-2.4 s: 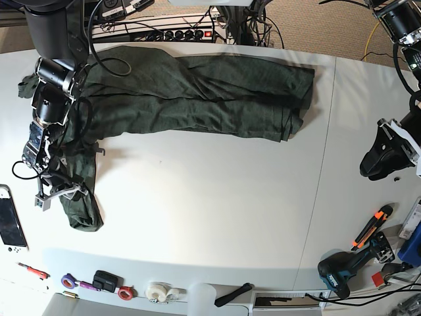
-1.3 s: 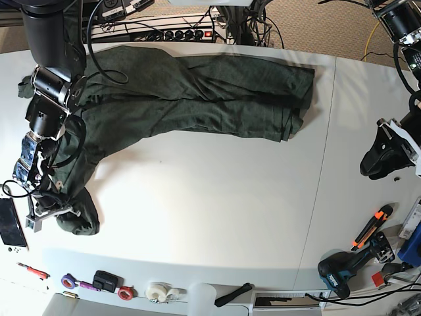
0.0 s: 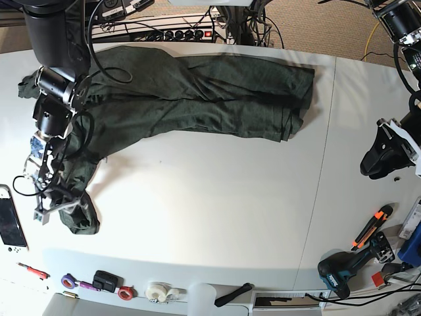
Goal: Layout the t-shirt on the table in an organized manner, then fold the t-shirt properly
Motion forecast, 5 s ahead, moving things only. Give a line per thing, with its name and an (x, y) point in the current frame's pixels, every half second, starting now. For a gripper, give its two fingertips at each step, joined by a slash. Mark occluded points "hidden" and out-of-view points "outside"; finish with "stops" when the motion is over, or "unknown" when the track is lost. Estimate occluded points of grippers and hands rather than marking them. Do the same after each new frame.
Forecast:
dark green t-shirt: (154, 109) (154, 109) (154, 109) (154, 108) (156, 104) (156, 104) (156, 104) (156, 103) (158, 99) stops
robot's left gripper: (375, 178)/(367, 174) (374, 178)/(367, 174) (375, 178)/(367, 174) (375, 178)/(367, 174) (375, 177)/(367, 174) (373, 176)/(365, 172) (367, 169)/(359, 165) (365, 157)/(357, 154) (360, 144)/(353, 141) (356, 138)/(350, 134) (359, 144)/(353, 140)
robot's right gripper: (80, 208)/(67, 201) (70, 208)/(58, 201) (65, 208)/(64, 207) (57, 220)/(57, 220) (77, 193)/(76, 194) (102, 161)/(101, 162) (39, 179)/(39, 179) outside outside outside (88, 143)/(88, 143)

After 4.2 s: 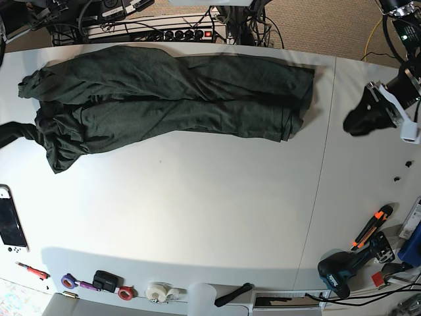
robot's left gripper: (355, 134)/(349, 131) (359, 144)/(353, 140) (359, 144)/(353, 140) (359, 144)/(353, 140) (359, 144)/(353, 140) (359, 144)/(353, 140) (359, 143)/(352, 139) (363, 155)/(357, 151) (385, 155)/(374, 151) stops
robot's right gripper: outside (23, 154)/(22, 155) (134, 136)/(134, 137) (203, 117)/(202, 117) (239, 109)/(239, 110) (261, 105)/(261, 106) (278, 98)/(271, 108) (222, 159)/(201, 171) (97, 159)/(77, 158) (86, 154)/(67, 153) (104, 151)/(85, 153)

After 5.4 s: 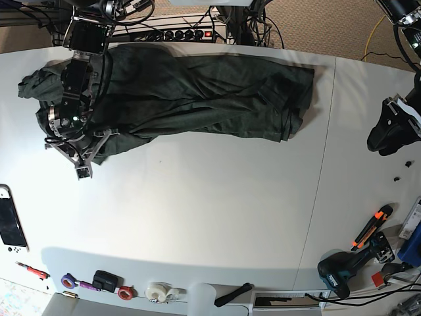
robot's left gripper: (385, 154)/(374, 150) (382, 154)/(372, 150) (383, 154)/(372, 150) (382, 154)/(372, 150) (378, 148)/(366, 143) (317, 107)/(300, 102) (317, 105)/(302, 104) (312, 105)/(298, 105) (290, 105)/(276, 105) (290, 107)/(276, 108) (270, 107)/(268, 107)
robot's right gripper: (87, 149)/(87, 149) (68, 150)/(68, 150) (59, 113)/(59, 114) (66, 112)/(49, 111) (55, 139)/(38, 135) (51, 138)/(36, 133) stops

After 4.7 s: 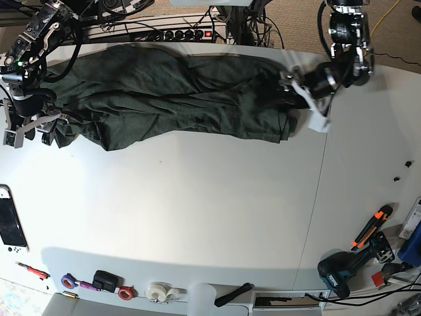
dark green t-shirt: (164, 95) (160, 96) (155, 97) (144, 97) (130, 96) stops
robot's left gripper: (277, 107)/(261, 105) (279, 112)/(277, 111) (261, 117)/(259, 116) (199, 114)/(197, 112) (162, 102)/(160, 99) (147, 92)/(138, 77) (112, 89)/(105, 71) (117, 93)/(110, 76) (119, 97)/(112, 80) stops
robot's right gripper: (52, 137)/(37, 132) (43, 135)/(27, 129) (25, 125)/(10, 118) (12, 102)/(1, 92) (19, 97)/(9, 87) (19, 97)/(9, 87) (18, 97)/(8, 88) outside (29, 116)/(25, 107) (44, 117)/(39, 108) (77, 124)/(72, 117)

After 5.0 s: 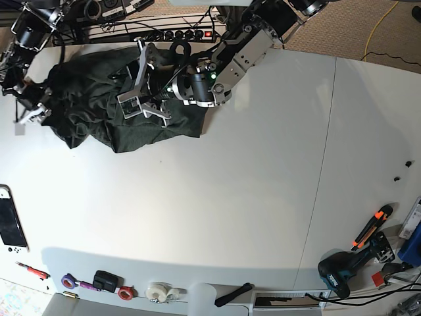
dark green t-shirt: (129, 95) (130, 95) (130, 97) (136, 97) (147, 96) (153, 95) (159, 94) stops
robot's left gripper: (120, 99)/(113, 81) (122, 105)/(115, 87) (153, 118)/(145, 100) (221, 133)/(211, 118) (222, 124)/(212, 109) (221, 123)/(211, 108) (223, 125)/(213, 110) (242, 142)/(230, 128) (240, 140)/(228, 127) stops
robot's right gripper: (77, 124)/(72, 117) (80, 116)/(79, 114) (83, 123)/(82, 123) (87, 137)/(85, 137) (134, 126)/(133, 128) (181, 112)/(179, 114) (200, 107)/(187, 117) (115, 126)/(100, 128) (105, 130)/(93, 128) (110, 118)/(110, 118) (109, 132)/(109, 132)

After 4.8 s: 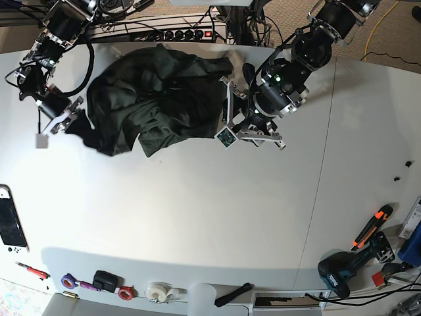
dark green t-shirt: (158, 97) (162, 96) (169, 95) (175, 94) (174, 91) (172, 90) (172, 90) (172, 90) (170, 90) stops
robot's left gripper: (240, 140)/(228, 127) (239, 146)/(226, 133) (240, 147)/(227, 134) (240, 147)/(227, 134) (239, 151)/(226, 138) (177, 122)/(177, 121) (153, 87)/(152, 87) (167, 93)/(167, 92) (201, 114)/(201, 113) (233, 148)/(233, 147) (234, 146)/(234, 146)
robot's right gripper: (104, 141)/(104, 141) (113, 123)/(113, 123) (192, 78)/(191, 78) (202, 64)/(202, 65) (204, 66)/(199, 79) (146, 132)/(146, 133) (163, 133)/(162, 133) (174, 128)/(174, 129) (157, 115)/(157, 116) (150, 146)/(150, 146) (171, 128)/(171, 128)

